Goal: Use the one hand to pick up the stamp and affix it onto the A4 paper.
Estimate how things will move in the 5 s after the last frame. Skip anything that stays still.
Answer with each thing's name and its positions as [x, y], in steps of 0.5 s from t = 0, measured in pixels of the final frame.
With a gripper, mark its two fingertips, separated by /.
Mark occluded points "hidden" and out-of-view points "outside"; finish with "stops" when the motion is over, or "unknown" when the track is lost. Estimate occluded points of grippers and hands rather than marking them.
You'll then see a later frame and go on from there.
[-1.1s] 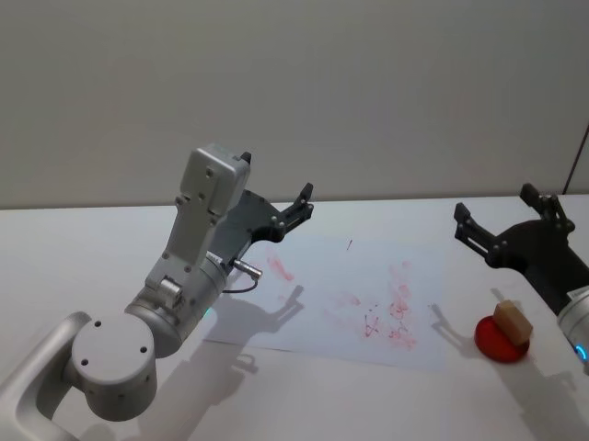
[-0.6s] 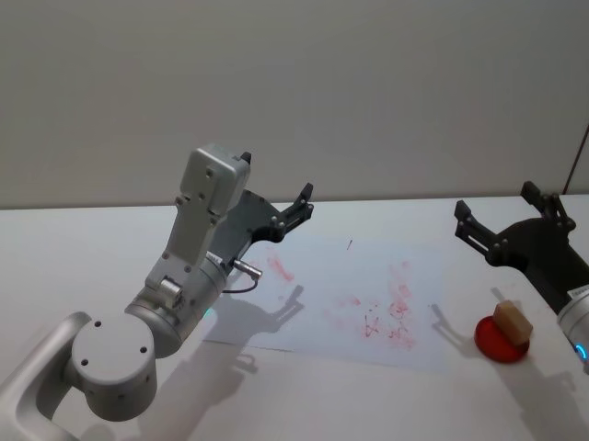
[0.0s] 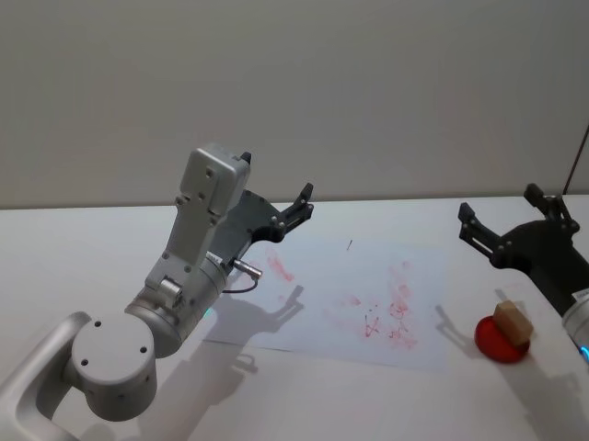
wooden stamp: [513, 322] [513, 322] [513, 322] [513, 322] [513, 322] [512, 322] [511, 321] [500, 310] [454, 274] [394, 275] [375, 297]
robot's right gripper: [464, 213]/[527, 194] [506, 252]/[567, 232] [512, 300]/[567, 273] [504, 339]/[555, 309] [490, 342]/[541, 314] [485, 333]/[526, 310] [494, 325]/[512, 315] [495, 313]/[506, 306] [442, 269]/[454, 261] [380, 277]/[390, 269] [356, 305]/[366, 297]

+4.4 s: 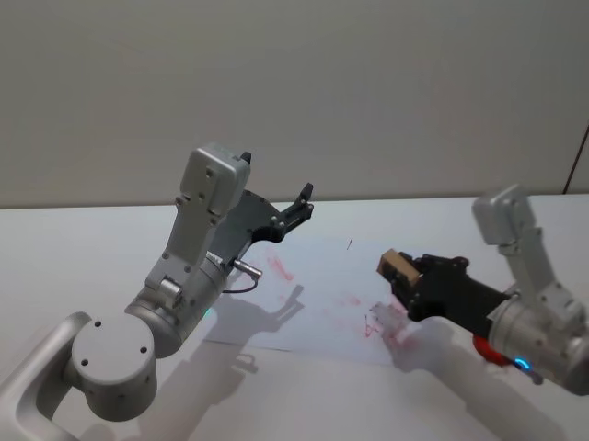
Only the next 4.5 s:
wooden stamp: [398, 270] [379, 292] [361, 314] [358, 304] [396, 235] [481, 261] [518, 284] [524, 311] [520, 327] [521, 329]
robot's right gripper: [387, 272]/[397, 264] [359, 301]/[368, 292] [352, 319]/[361, 311] [349, 307]/[358, 299] [387, 236]/[398, 230] [482, 262]/[494, 257] [511, 284]/[522, 279] [514, 315]/[525, 308] [508, 329]/[523, 320] [494, 339]/[531, 317]

